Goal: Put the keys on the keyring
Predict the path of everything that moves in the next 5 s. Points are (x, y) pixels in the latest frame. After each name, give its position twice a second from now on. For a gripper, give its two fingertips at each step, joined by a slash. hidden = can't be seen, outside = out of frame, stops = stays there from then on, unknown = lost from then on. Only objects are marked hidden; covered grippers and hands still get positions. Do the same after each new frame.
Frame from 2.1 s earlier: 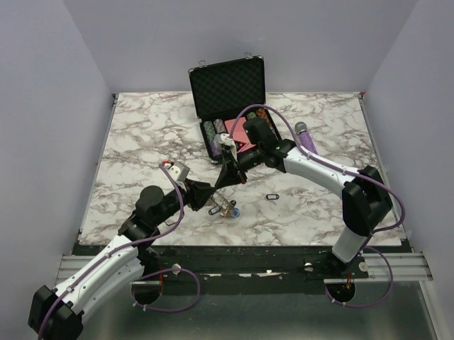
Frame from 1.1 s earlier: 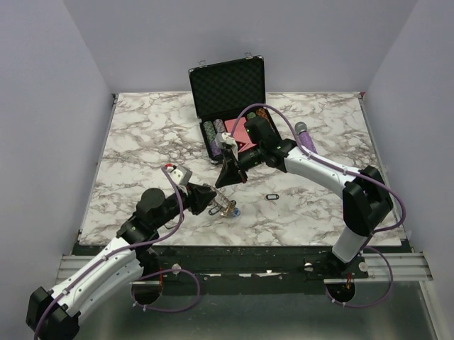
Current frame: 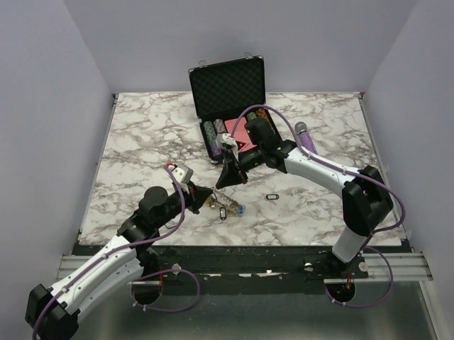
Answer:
robot's left gripper: (212, 189)/(212, 189) (211, 191)/(211, 191) (210, 193)/(210, 193) (207, 193)/(207, 193) (207, 193)/(207, 193) (204, 192)/(208, 194) (198, 186)/(209, 194) (218, 188)/(226, 197) (217, 185)/(226, 193) (218, 186)/(223, 190) (220, 186)/(223, 189)

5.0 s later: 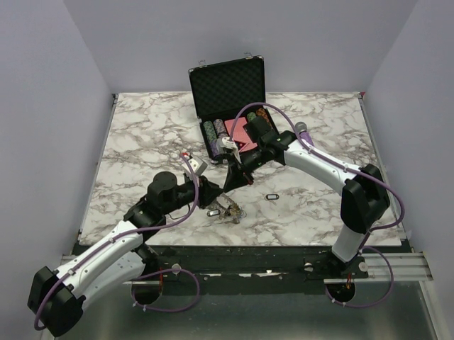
robot's left gripper: (220, 186)/(223, 189) (211, 187)/(215, 190) (217, 198)/(218, 199) (220, 205)/(222, 205) (215, 190)/(218, 191) (204, 188)/(208, 188) (214, 183)/(220, 189) (221, 186)/(226, 193) (226, 190)/(228, 194) (228, 191)/(228, 191) (228, 187)/(229, 190)

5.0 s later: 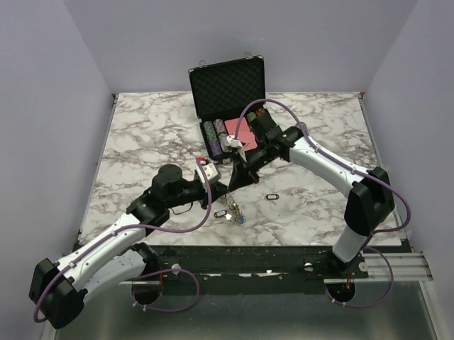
large keyring with keys and tags: (232, 207) (232, 207) (231, 207) (229, 206) (227, 207) (225, 208) (225, 208) (224, 205) (232, 198) (233, 200) (235, 203)
robot's left gripper: (228, 188)/(229, 190) (230, 189)/(230, 189) (228, 187)/(228, 187) (224, 192)/(224, 192) (219, 192)/(219, 192) (219, 192)/(219, 192) (219, 191)/(219, 191) (214, 188)/(219, 192) (203, 181)/(218, 196) (230, 195)/(233, 200) (231, 186)/(235, 194)
robot's right gripper: (229, 190)/(229, 190) (230, 189)/(230, 189) (228, 187)/(228, 187) (225, 185)/(225, 183) (226, 190)/(224, 184) (226, 196)/(223, 190) (221, 194)/(221, 193) (222, 192)/(222, 192) (235, 181)/(235, 181) (236, 183)/(236, 183) (237, 187)/(237, 187)

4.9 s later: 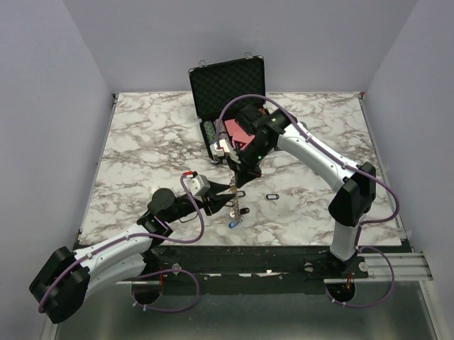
large keyring with keys and tags: (235, 203) (233, 204) (233, 204) (234, 205) (236, 205) (235, 207) (226, 210) (226, 208) (225, 209) (225, 208) (228, 211)
robot's left gripper: (231, 187)/(235, 194) (230, 186)/(235, 195) (227, 190)/(229, 194) (231, 188)/(233, 193) (235, 190)/(236, 192) (235, 191)/(235, 191) (223, 197)/(223, 197) (222, 194)/(222, 194) (223, 194)/(223, 194) (223, 194)/(223, 194) (225, 197)/(225, 197)
robot's right gripper: (237, 187)/(237, 187) (236, 187)/(236, 187) (236, 188)/(236, 188) (237, 190)/(237, 190) (236, 191)/(236, 191) (237, 195)/(235, 191) (241, 198)/(236, 190) (237, 196)/(232, 189) (230, 204)/(226, 198) (230, 203)/(226, 196) (229, 201)/(226, 195)

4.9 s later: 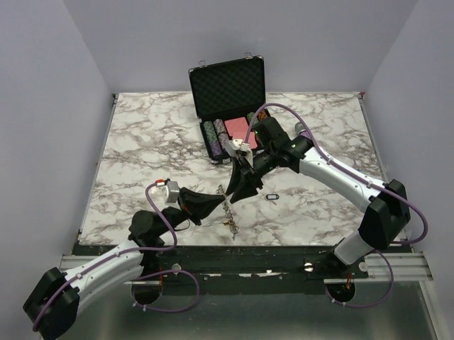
robot's left gripper: (224, 196)/(224, 196) (226, 197)/(226, 197) (224, 197)/(224, 197) (225, 197)/(225, 197) (219, 193)/(225, 205) (224, 197)/(228, 205) (228, 199)/(231, 207) (228, 197)/(231, 203) (230, 198)/(231, 202) (232, 201)/(232, 201) (229, 203)/(229, 203)
robot's right gripper: (230, 201)/(226, 195) (227, 198)/(226, 195) (227, 198)/(226, 195) (225, 197)/(225, 197) (226, 195)/(226, 195) (233, 197)/(233, 197) (235, 199)/(235, 199) (234, 200)/(234, 200) (234, 200)/(234, 200) (233, 201)/(233, 201) (237, 195)/(234, 189)

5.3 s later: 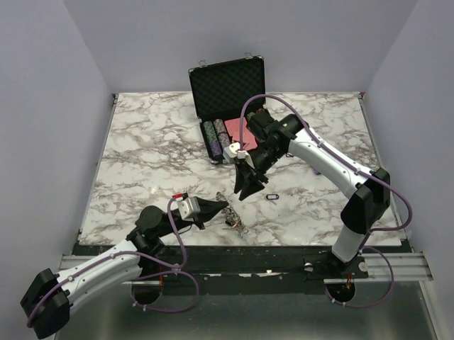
robot's right gripper: (240, 199)/(235, 193) (237, 199)/(232, 193) (234, 201)/(229, 195) (231, 207)/(226, 201) (229, 204)/(226, 201) (227, 204)/(225, 202) (227, 204)/(226, 202) (228, 205)/(226, 202) (226, 203)/(226, 203) stops

